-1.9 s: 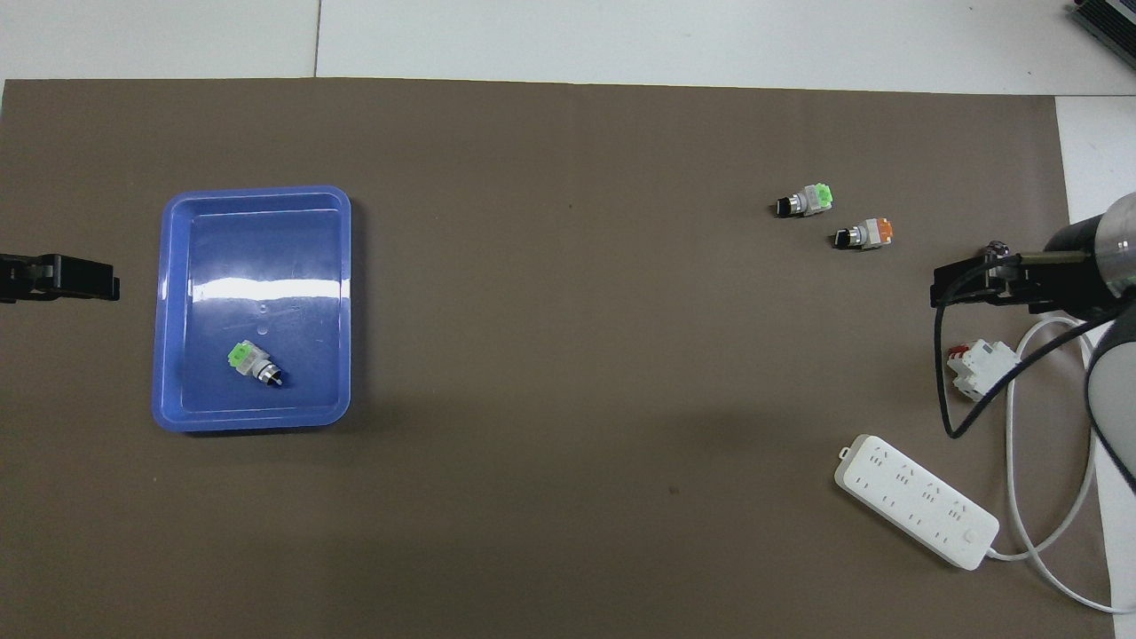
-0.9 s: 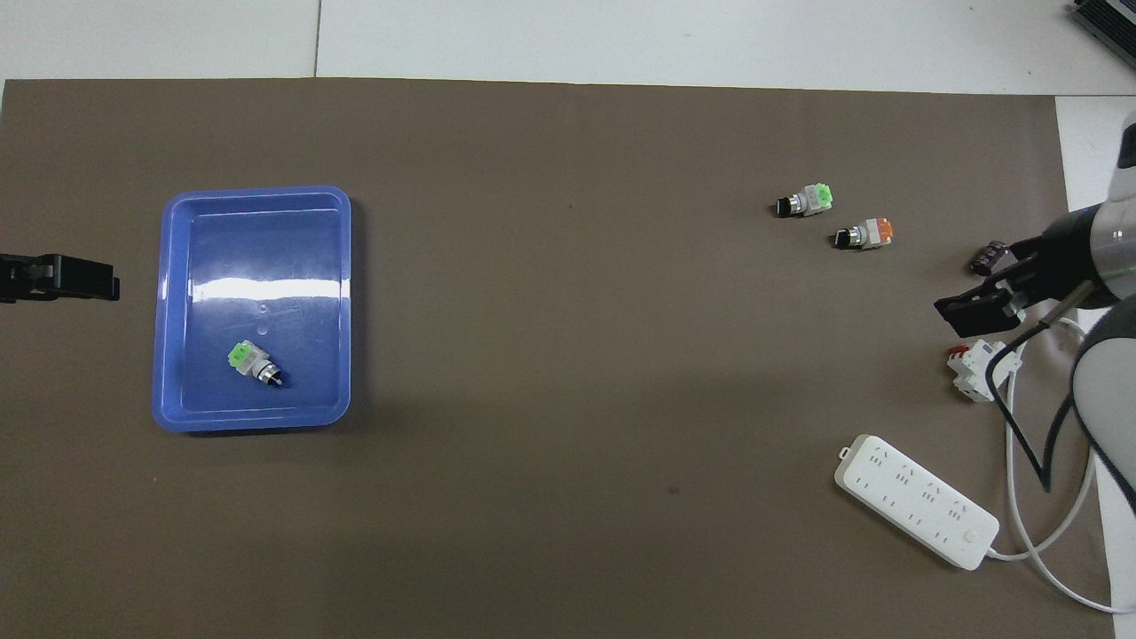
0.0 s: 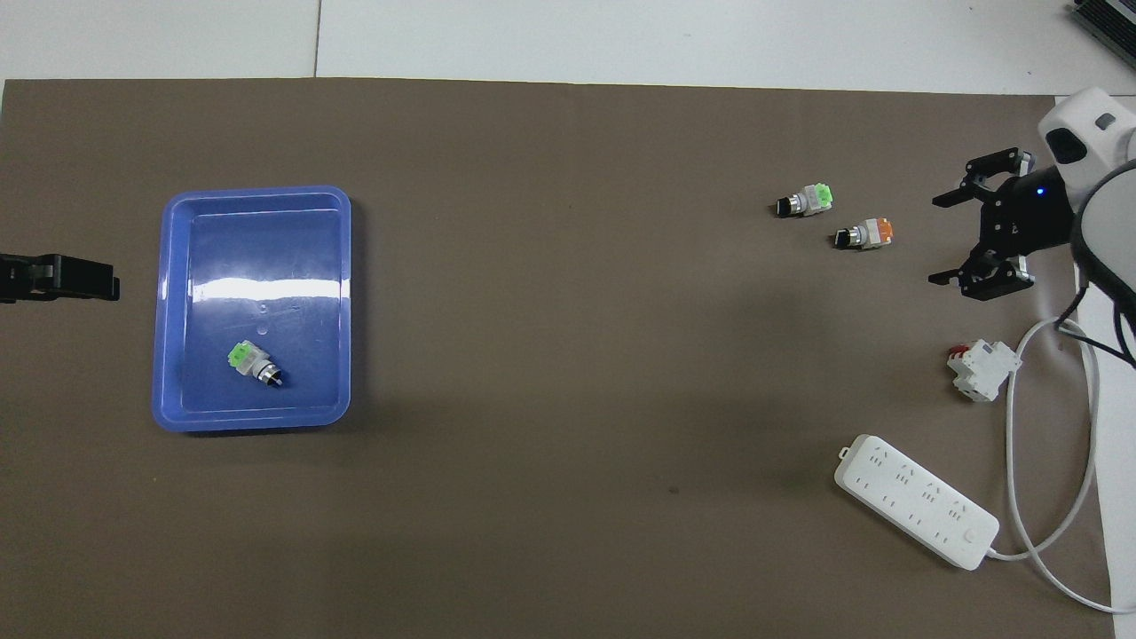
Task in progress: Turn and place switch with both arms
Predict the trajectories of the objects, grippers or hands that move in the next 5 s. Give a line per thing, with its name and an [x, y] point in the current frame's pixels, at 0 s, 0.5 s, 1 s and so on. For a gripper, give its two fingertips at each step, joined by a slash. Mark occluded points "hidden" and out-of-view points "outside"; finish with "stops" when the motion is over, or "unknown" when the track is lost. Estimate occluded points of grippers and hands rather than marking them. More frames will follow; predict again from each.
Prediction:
switch with orange and green block: [863, 234] [863, 234] [863, 234] [863, 234] [863, 234] [863, 234] [863, 234] [864, 236] [858, 243] [831, 263] [748, 263]
robot's right gripper: [950, 203]/[945, 276] [930, 202]/[942, 269] [907, 209]/[919, 270] [900, 190]/[910, 251] [886, 193]/[898, 252] [879, 204]/[890, 261] [877, 218]/[885, 258] [878, 220]/[883, 251] [872, 227]/[876, 254] [845, 250]/[852, 278] [751, 253]/[757, 285]

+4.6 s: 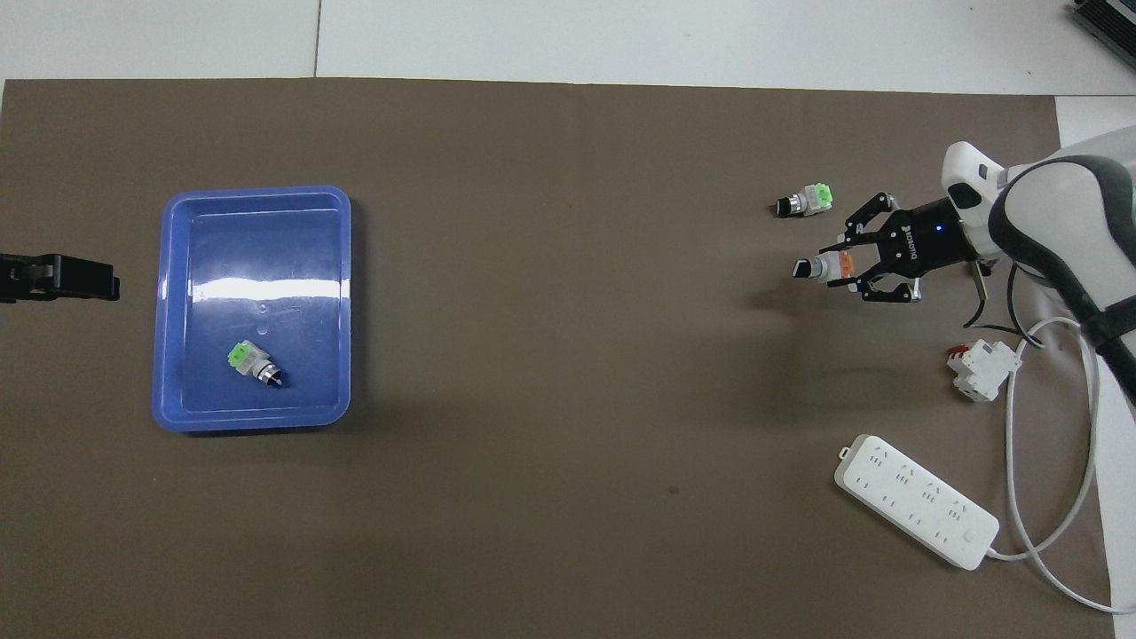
switch with orange and green block: [825, 266] [732, 263] [610, 250] [502, 256] [491, 270] [488, 285] [495, 294] [501, 296] [505, 299] stops
robot's left gripper: [112, 286]/[20, 289] [124, 286]/[31, 287] [241, 283]/[154, 275] [363, 268]/[287, 259] [403, 256]/[350, 241] [422, 244]/[396, 233] [442, 263]/[419, 248] [445, 283]/[426, 266] [461, 291]/[442, 274] [473, 299]/[454, 281] [476, 305]/[461, 287]
robot's right gripper: [833, 253]/[840, 281] [736, 249]/[741, 281] [617, 236]/[618, 271] [509, 241]/[502, 278] [494, 242]/[486, 283] [496, 269]/[489, 309] [504, 279]/[497, 319] [510, 278]/[504, 319] stops

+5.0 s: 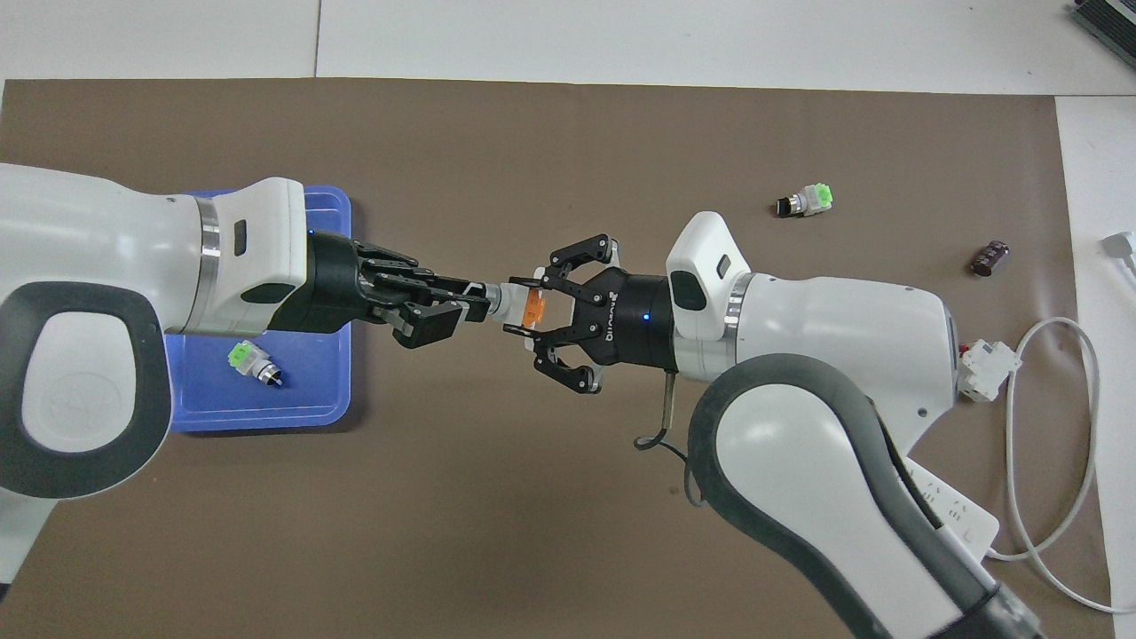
switch with orange and green block: [508, 304] [510, 304] [513, 304] [524, 300] [530, 300] [532, 301] [533, 306] [532, 311] [531, 314] [531, 314] [509, 298]
robot's left gripper: [476, 305]/[461, 288] [477, 304]/[467, 293] [475, 301]/[470, 296] [489, 299]/[483, 295] [499, 297]/[492, 296] [502, 295]/[496, 297] [502, 299]/[496, 305] [498, 299]/[494, 307] [500, 303]/[497, 313] [502, 302]/[498, 311] [484, 286]/[482, 295]
robot's right gripper: [514, 284]/[508, 324] [516, 284]/[510, 324] [517, 284]/[511, 324] [526, 282]/[520, 322] [534, 281]/[528, 320] [536, 281]/[530, 320] [535, 287]/[529, 326] [533, 290]/[527, 329] [533, 296]/[529, 335] [535, 295]/[530, 333] [543, 276]/[533, 359]

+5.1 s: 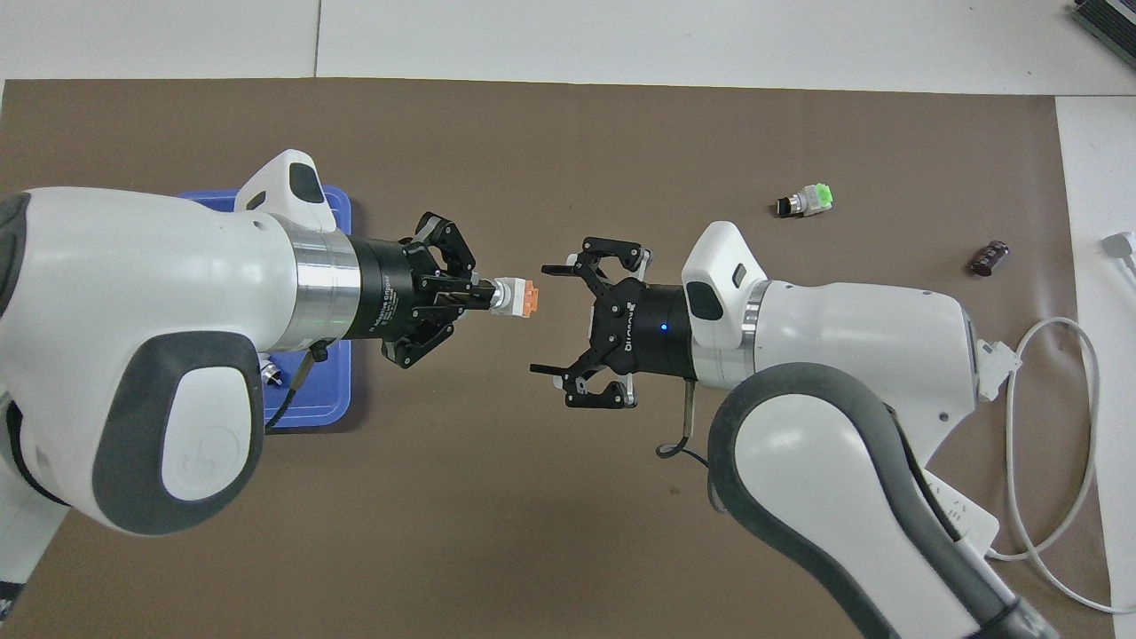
switch with orange and green block: [504, 295] [434, 291] [352, 300] [301, 320] [317, 356] [312, 364] stops
robot's left gripper: [481, 285]/[478, 294] [439, 281]/[433, 288] [326, 287]/[319, 290] [276, 314]/[268, 315] [283, 311]/[244, 315] [272, 287]/[220, 291] [209, 288]/[143, 290] [182, 272]/[103, 267] [188, 264]/[95, 258] stops
robot's right gripper: [545, 273]/[535, 361] [608, 246]/[602, 332] [676, 209]/[671, 295] [731, 195]/[718, 283] [776, 178]/[748, 265] [844, 171]/[787, 243] [917, 184]/[832, 215] [976, 219]/[883, 219] [1030, 265]/[927, 253] [1033, 283]/[931, 268] [1037, 298]/[935, 293]

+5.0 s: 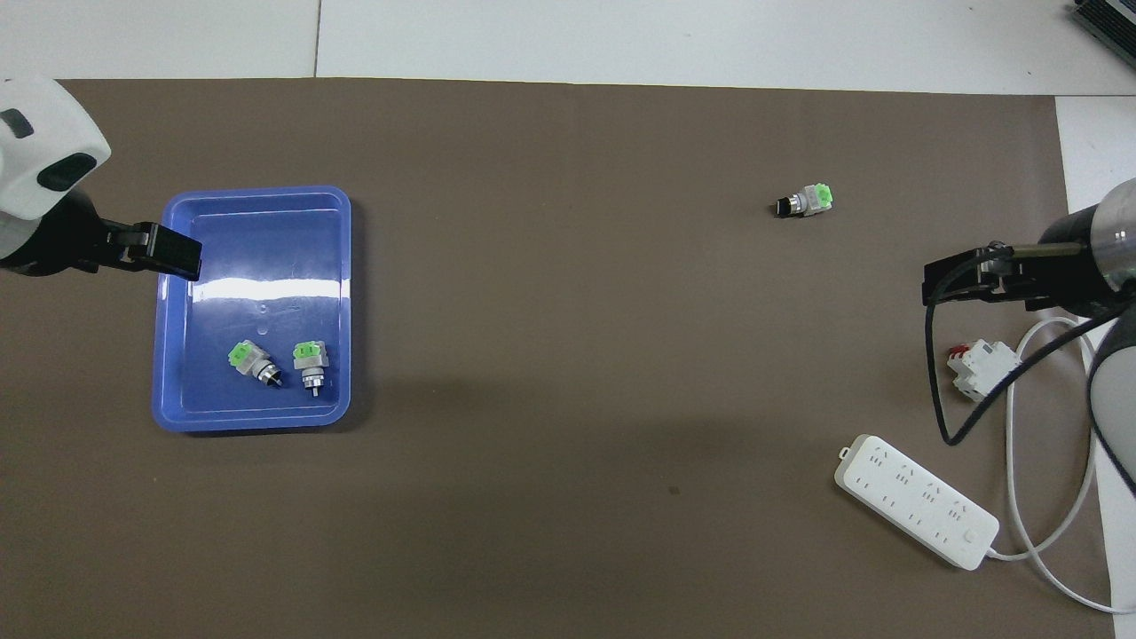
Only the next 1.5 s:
robot's left gripper: [191, 267]/[99, 260] [176, 259]/[84, 254] [157, 261]/[66, 259] [160, 261]/[68, 259]

